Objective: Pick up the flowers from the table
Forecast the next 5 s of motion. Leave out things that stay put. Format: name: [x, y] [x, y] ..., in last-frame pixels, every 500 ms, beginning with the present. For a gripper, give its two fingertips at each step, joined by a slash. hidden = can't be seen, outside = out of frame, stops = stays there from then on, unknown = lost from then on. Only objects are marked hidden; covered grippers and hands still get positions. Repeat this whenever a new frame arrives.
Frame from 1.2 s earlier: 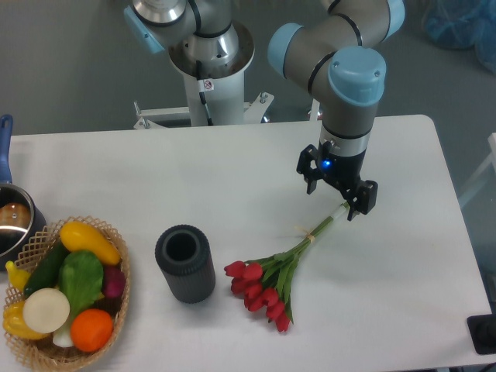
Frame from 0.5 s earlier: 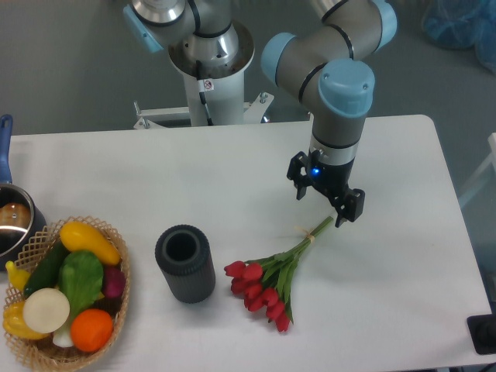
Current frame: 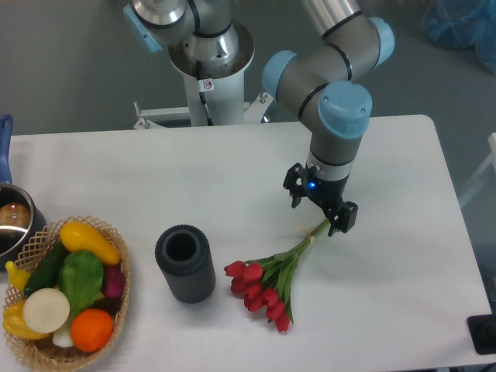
gripper: [331, 232]/[297, 206] [320, 242]/[292, 212] [317, 247]/[289, 218] [311, 259]/[281, 232] [310, 258]/[280, 231] [309, 256]/[279, 229] [313, 262]/[283, 236] [309, 261]/[280, 234] [304, 258]/[284, 241] [298, 255]/[291, 249] [302, 257]/[296, 251]

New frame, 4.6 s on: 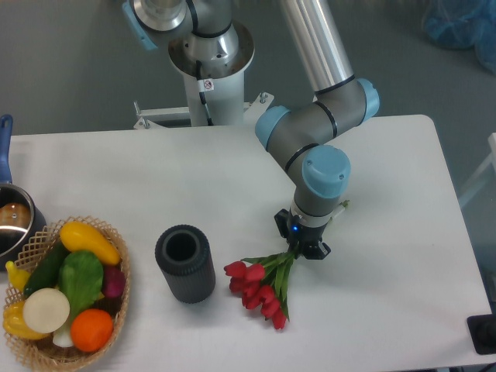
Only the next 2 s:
bouquet of red tulips: [276, 269] [288, 275] [296, 297] [285, 296] [271, 277]
gripper: [298, 255]/[291, 249] [307, 258]/[301, 253] [325, 281]/[318, 276] [308, 290]/[299, 284] [281, 269]/[271, 263]

